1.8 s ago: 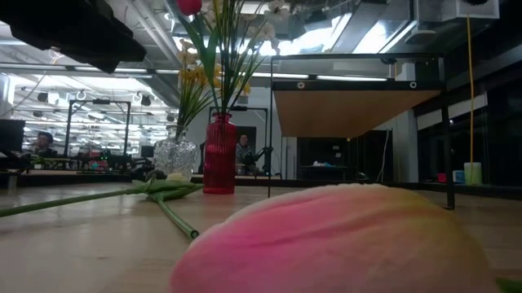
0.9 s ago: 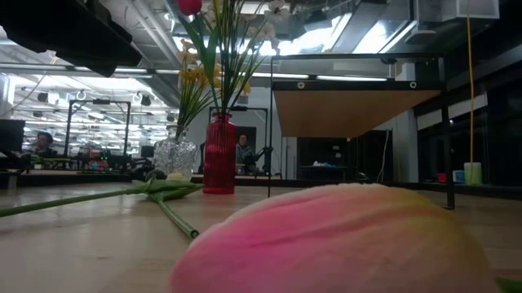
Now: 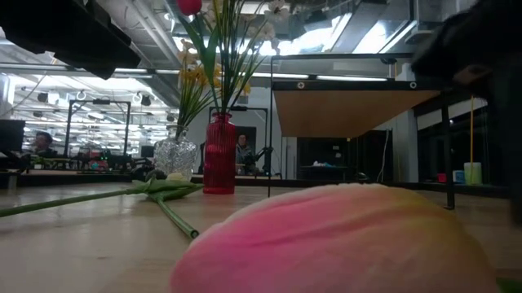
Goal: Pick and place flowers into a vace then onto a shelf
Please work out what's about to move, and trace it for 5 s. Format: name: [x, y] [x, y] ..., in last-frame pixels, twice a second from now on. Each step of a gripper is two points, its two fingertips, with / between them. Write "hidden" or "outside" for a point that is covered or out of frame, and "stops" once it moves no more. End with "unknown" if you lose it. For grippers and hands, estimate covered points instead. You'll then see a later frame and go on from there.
pink tulip: [343, 244] [339, 244] [351, 212] [335, 154] [320, 96] [316, 70] [318, 63] [303, 52] [288, 41] [280, 33] [280, 33]
robot's left gripper: [134, 62]/[134, 61] [132, 67]/[132, 67] [132, 69]/[131, 68] [118, 70]/[118, 70] [83, 50]/[83, 50] [95, 16]/[94, 15] [114, 20]/[113, 20] [140, 38]/[138, 36] [152, 26]/[138, 9] [171, 42]/[161, 25] [243, 23]/[240, 2]
robot's right gripper: outside outside outside [313, 22]/[313, 22] [232, 19]/[232, 19] outside outside outside outside outside outside

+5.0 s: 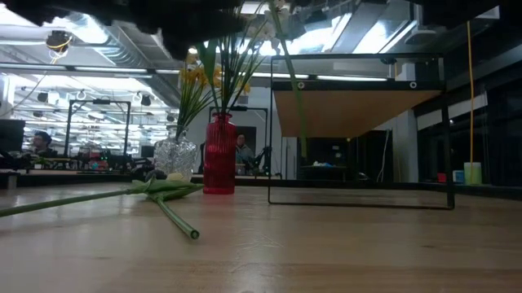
pink tulip: [280, 33] [285, 34] [280, 33] [280, 33] [280, 33] hidden hidden hidden [146, 24] [150, 27] [156, 36]
robot's left gripper: [243, 23]/[240, 2] outside outside outside outside outside outside [152, 3]/[152, 2] [142, 9]/[143, 9] [158, 23]/[158, 23] [157, 29]/[158, 29]

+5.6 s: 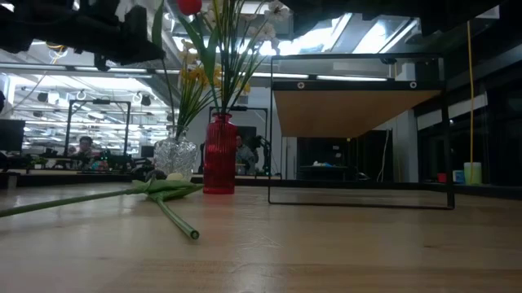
pink tulip: [162, 53] [167, 72] [174, 85] [170, 94] stops
robot's left gripper: [165, 55]/[165, 55] [168, 73]/[168, 73] [175, 94]/[176, 93] [178, 103]/[184, 101] [174, 97]/[182, 95] [167, 76]/[173, 76] [160, 59]/[162, 55] [146, 72]/[145, 67] [114, 133]/[116, 130] [102, 160]/[106, 159] [116, 171]/[122, 173]

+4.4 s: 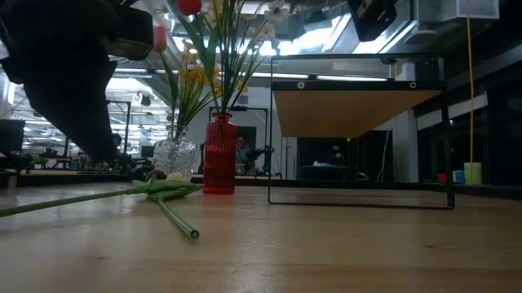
white tulip: [126, 192] [126, 192] [137, 195] [147, 199] [142, 197] [142, 190] [145, 187] [148, 161] [141, 55] [88, 22] [39, 29]
dark purple tulip: [164, 202] [164, 202] [173, 202] [183, 202] [162, 207] [161, 208] [154, 205] [148, 203] stops
robot's left gripper: [105, 159]/[109, 158] [117, 163]/[122, 163] [123, 205]/[126, 210] [124, 201]/[124, 201] [109, 199]/[109, 199] [117, 195]/[119, 200] [129, 199]/[130, 200] [118, 176]/[118, 176] [126, 60]/[126, 59] [118, 7]/[118, 6] outside

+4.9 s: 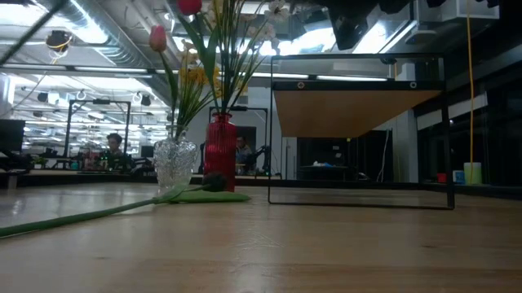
white tulip: [34, 29] [56, 29] [77, 29] [85, 27] [86, 24] [61, 26] [55, 26] [100, 19] [123, 19] [125, 20] [132, 23]
wooden shelf with black metal frame: [356, 124] [356, 124] [356, 124] [356, 124] [367, 123] [375, 124] stops
robot's left gripper: outside outside outside outside outside [105, 4]/[105, 4] outside outside outside outside outside
robot's right gripper: outside outside outside [273, 10]/[272, 10] [264, 18]/[263, 19] [263, 6]/[263, 7] outside outside outside [267, 3]/[267, 4] [287, 0]/[287, 0]

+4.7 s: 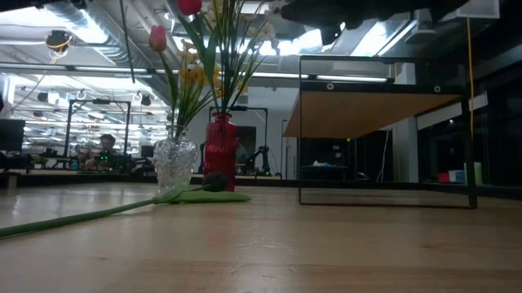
white tulip: [124, 20] [138, 25] [152, 30] [165, 39] [177, 65] [182, 81] [183, 83] stops
robot's left gripper: outside outside [158, 8]/[158, 8] [170, 27]/[170, 27] [182, 53]/[182, 53] [188, 69]/[188, 69] [186, 73]/[189, 72] [184, 63]/[188, 61] [176, 36]/[179, 34] [171, 16]/[171, 13] outside
robot's right gripper: [283, 4]/[283, 5] outside [289, 0]/[289, 1] [284, 11]/[284, 11] [284, 11]/[284, 11] [284, 11]/[284, 12] [285, 12]/[284, 13] [286, 15]/[286, 16] [287, 12]/[287, 13] outside outside

